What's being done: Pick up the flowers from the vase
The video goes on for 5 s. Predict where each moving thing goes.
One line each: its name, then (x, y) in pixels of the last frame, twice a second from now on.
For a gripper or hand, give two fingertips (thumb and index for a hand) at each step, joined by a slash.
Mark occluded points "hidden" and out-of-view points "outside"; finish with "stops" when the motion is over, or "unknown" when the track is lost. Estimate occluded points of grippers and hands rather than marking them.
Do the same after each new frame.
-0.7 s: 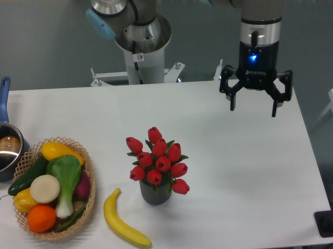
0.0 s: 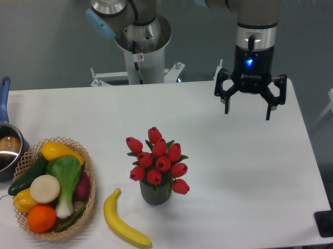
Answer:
red tulip bouquet: (158, 163) (158, 163) (158, 163) (158, 163) (158, 163) (158, 163) (158, 163) (157, 163) (154, 164) (149, 163) (151, 161)
gripper: (265, 117)/(228, 112) (258, 126)/(221, 120) (241, 136)/(206, 128) (202, 149)/(173, 134) (186, 153)/(158, 135) (181, 160)/(154, 140) (174, 170)/(148, 150) (169, 175)/(144, 154) (167, 178)/(142, 156) (156, 175)/(145, 165) (155, 173)/(147, 166)

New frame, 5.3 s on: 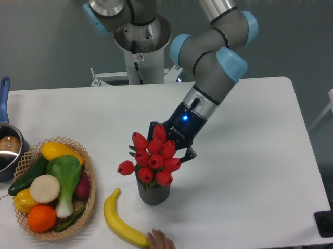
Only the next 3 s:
red tulip bouquet: (153, 159) (161, 146) (169, 134) (177, 121) (197, 110) (241, 96) (277, 94)
yellow banana: (120, 224) (128, 232) (136, 240) (145, 247) (159, 247) (156, 239) (156, 231)
human hand: (149, 234)/(153, 230) outside outside outside outside outside (148, 246)/(162, 236)
gripper: (156, 172)/(148, 164) (165, 164)/(155, 157) (172, 153)/(161, 146) (172, 142)/(160, 134) (188, 133)/(174, 125) (230, 121)/(215, 114) (282, 119)/(266, 115)

